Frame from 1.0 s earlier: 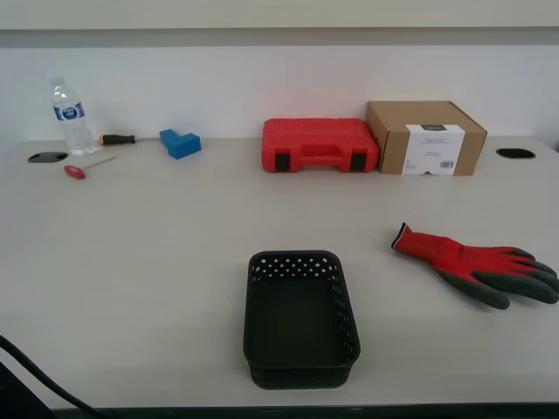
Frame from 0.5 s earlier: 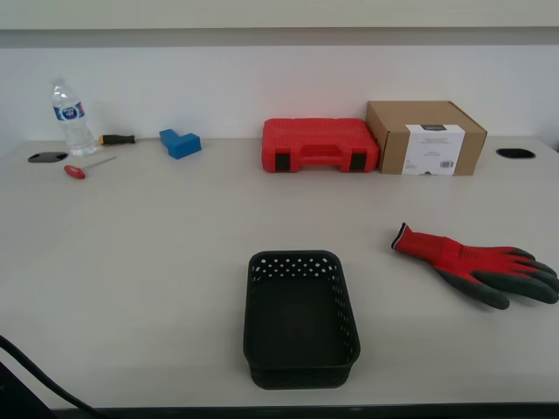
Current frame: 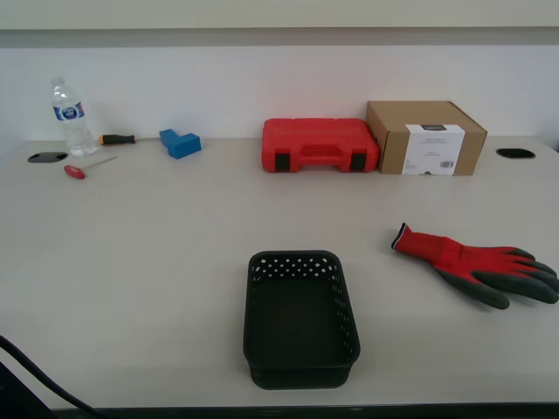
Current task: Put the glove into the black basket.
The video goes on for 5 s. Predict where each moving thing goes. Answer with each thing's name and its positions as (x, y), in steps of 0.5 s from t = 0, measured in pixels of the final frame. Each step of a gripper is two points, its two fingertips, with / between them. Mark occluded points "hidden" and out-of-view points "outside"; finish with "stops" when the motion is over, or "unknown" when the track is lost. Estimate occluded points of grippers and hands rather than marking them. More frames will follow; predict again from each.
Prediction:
red and black work glove: (479, 266) (479, 266) (479, 266) (479, 266) (479, 266) (480, 267) (480, 270) (468, 233) (434, 204) (364, 187) (317, 223)
robot's right gripper: outside outside (533, 75)/(533, 75) (497, 198)/(497, 198) (492, 243)/(492, 243) (505, 263)/(522, 260) (503, 280)/(526, 273) (502, 263)/(502, 263) (458, 178)/(459, 178) (399, 119)/(400, 119) (333, 197)/(334, 197)

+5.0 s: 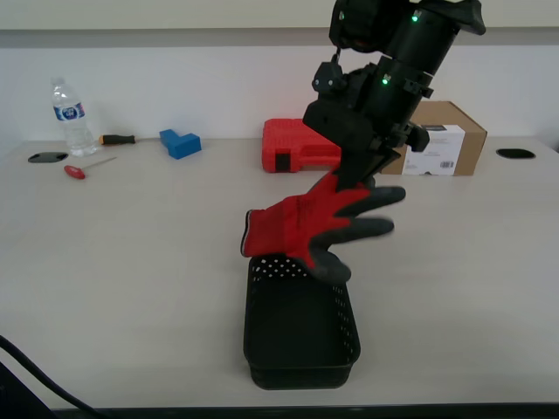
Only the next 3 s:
red and black work glove: (317, 223) (294, 291) (286, 281) (292, 291) stops
robot's right gripper: (333, 197)/(334, 197) (322, 265)/(322, 265) (310, 257)/(311, 257) (307, 257)/(320, 251) (317, 172)/(327, 170) (335, 126)/(346, 124) (335, 125)/(345, 124)

